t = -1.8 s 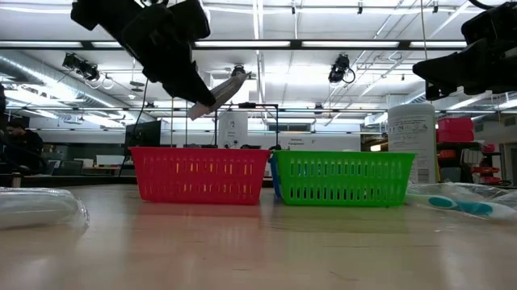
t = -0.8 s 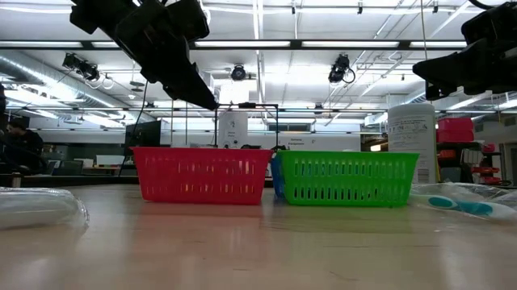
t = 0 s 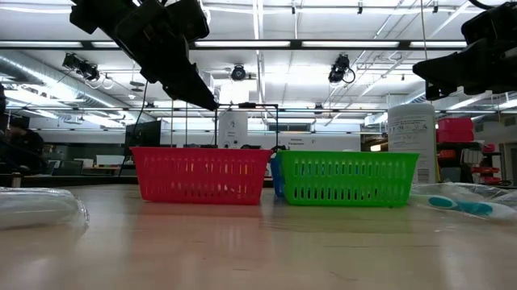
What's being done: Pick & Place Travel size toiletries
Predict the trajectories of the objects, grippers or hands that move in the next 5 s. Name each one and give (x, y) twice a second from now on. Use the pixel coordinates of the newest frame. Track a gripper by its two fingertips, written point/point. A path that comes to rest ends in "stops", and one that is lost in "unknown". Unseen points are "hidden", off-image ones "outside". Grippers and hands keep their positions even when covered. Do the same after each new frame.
robot's left gripper: (216, 108)/(213, 101) (216, 78)/(212, 73) (211, 69)/(210, 67) (188, 29)/(187, 27) outside outside outside outside (11, 7)/(7, 3) (18, 31)/(15, 28) outside

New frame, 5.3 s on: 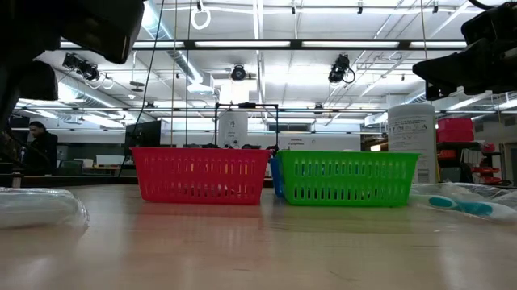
wrapped green and white toothbrush: (32, 209) (32, 209) (32, 209) (32, 209) (32, 209) (32, 209) (31, 207) (24, 179) (29, 142) (66, 97) (120, 55)
robot's left gripper: outside (8, 178)/outside (27, 179)/(14, 166) (30, 212)/(18, 218) (31, 216)/(20, 223) (28, 217)/(18, 222) (28, 218)/(22, 221) (10, 216)/outside (24, 142)/(11, 130) (101, 136)/(92, 127) (228, 36)/(230, 14)

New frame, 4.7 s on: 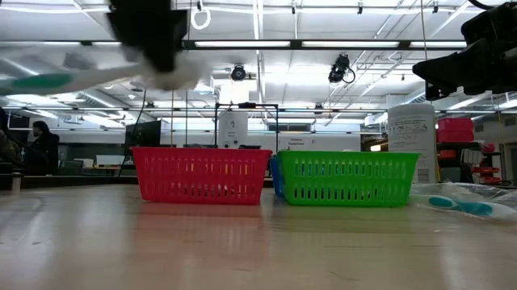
wrapped green and white toothbrush: (87, 77) (141, 40) (202, 74) (240, 91) (260, 97) (262, 92) (275, 82) (291, 75) (301, 90) (304, 115) (306, 119)
robot's left gripper: (163, 94)/(160, 79) (242, 37)/(244, 17) (269, 68)/(273, 55) (296, 86)/(303, 78) (299, 95)/(305, 87) (298, 79)/(303, 71) (295, 72)/(300, 65) (313, 49)/(318, 42) (322, 64)/(327, 58) (325, 92)/(330, 86) (328, 96)/(333, 90)

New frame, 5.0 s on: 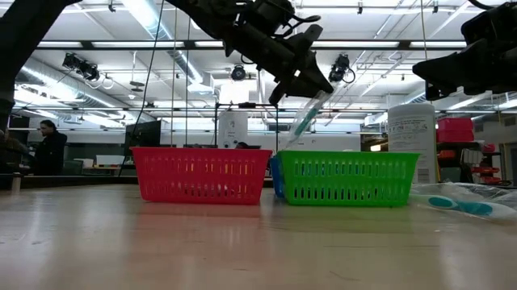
wrapped green and white toothbrush: (306, 119) (302, 130) (302, 143) (314, 165) stops
robot's left gripper: (328, 96)/(333, 90) (323, 112)/(328, 106) (322, 114)/(327, 108) (320, 116)/(330, 106) (320, 117)/(330, 107) (321, 89)/(325, 83) (318, 80)/(319, 79) (291, 79)/(292, 78) (247, 84)/(248, 84) (213, 88)/(213, 88) (163, 112)/(162, 112)

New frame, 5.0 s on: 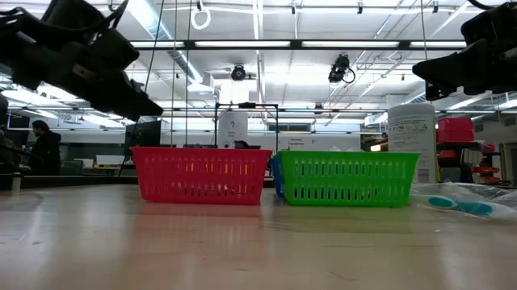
robot's left gripper: (163, 112)/(162, 112) (141, 115)/(141, 114) (134, 101)/(134, 101) (131, 87)/(130, 87) (127, 65)/(126, 65) (120, 60)/(119, 60) (122, 57)/(119, 55) stops
robot's right gripper: (418, 68)/(415, 70) (418, 68)/(415, 70) (418, 68)/(415, 70) (418, 68)/(415, 70) (418, 68)/(415, 70) (418, 68)/(415, 70) (418, 68)/(415, 70) (418, 68)/(415, 70) (418, 68)/(415, 70) (418, 68)/(415, 69) (416, 41)/(415, 42)

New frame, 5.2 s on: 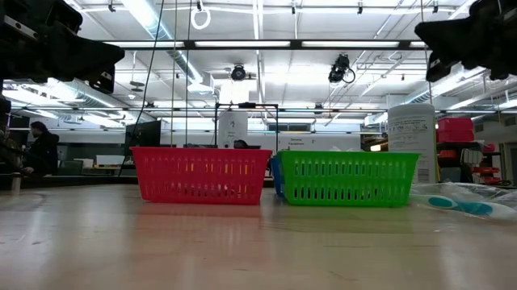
robot's right gripper: (418, 27)/(417, 28) outside outside outside outside outside outside outside outside (393, 38)/(393, 38) (401, 66)/(401, 66)

